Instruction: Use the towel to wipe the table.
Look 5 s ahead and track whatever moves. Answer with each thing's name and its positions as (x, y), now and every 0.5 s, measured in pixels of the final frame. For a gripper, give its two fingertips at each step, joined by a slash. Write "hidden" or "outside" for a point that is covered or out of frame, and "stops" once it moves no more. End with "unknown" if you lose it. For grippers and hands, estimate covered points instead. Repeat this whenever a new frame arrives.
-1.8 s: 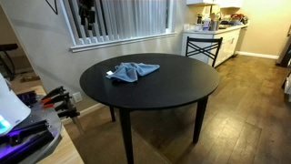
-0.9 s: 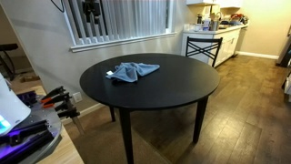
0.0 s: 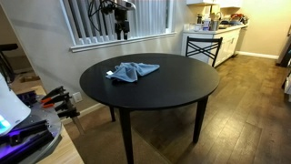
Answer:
blue towel: (131, 71) (131, 71) (131, 71) (131, 71) (131, 72) (130, 71) (130, 71) (130, 71) (130, 72) (134, 73) (149, 75)
gripper: (125, 40)/(120, 40) (125, 41)/(119, 41) (128, 52)/(123, 50) (133, 66)/(130, 64) (129, 71)/(129, 69) (125, 69)/(126, 66) (128, 71)/(129, 68) (131, 74)/(131, 72) (132, 73)/(132, 72) (133, 73)/(133, 73) (149, 68)/(149, 67)

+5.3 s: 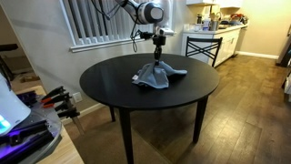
blue towel: (156, 76) (154, 77) (136, 71) (123, 66) (125, 67) (139, 73) (150, 78) (150, 78) (129, 71) (126, 69) (129, 69)
gripper: (157, 65)/(157, 65) (151, 70)/(152, 69) (131, 65)/(132, 65) (118, 57)/(118, 57) (122, 58)/(122, 58) (143, 72)/(143, 72) (158, 78)/(158, 78) (154, 77)/(154, 77) (129, 67)/(129, 67) (112, 61)/(112, 61) (127, 62)/(127, 62)

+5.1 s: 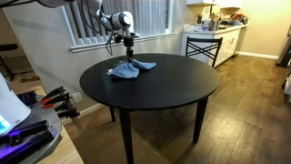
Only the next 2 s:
blue towel: (130, 69) (150, 78) (149, 73) stops
gripper: (131, 63)/(130, 63) (153, 72)/(153, 72) (147, 63)/(146, 63) (139, 55)/(138, 55) (133, 53)/(132, 52)

